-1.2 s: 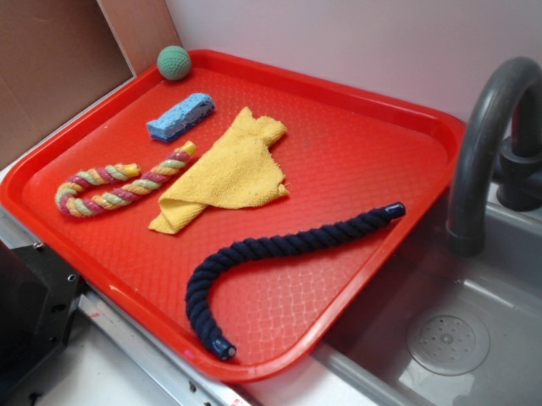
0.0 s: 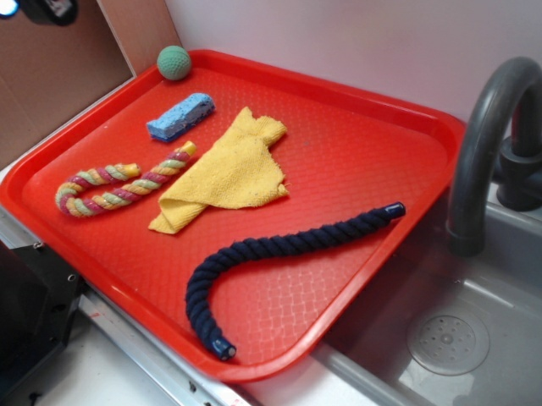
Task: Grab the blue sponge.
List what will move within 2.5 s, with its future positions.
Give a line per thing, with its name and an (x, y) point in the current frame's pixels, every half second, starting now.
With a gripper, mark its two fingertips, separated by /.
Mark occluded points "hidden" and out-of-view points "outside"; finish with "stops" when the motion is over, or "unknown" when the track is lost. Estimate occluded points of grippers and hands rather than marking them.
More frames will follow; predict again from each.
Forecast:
robot's right gripper: (18, 15)/(67, 19) (81, 43)/(127, 49) (118, 88)/(163, 97) (148, 110)/(189, 120) (163, 126)/(199, 136) (172, 130)/(198, 137)

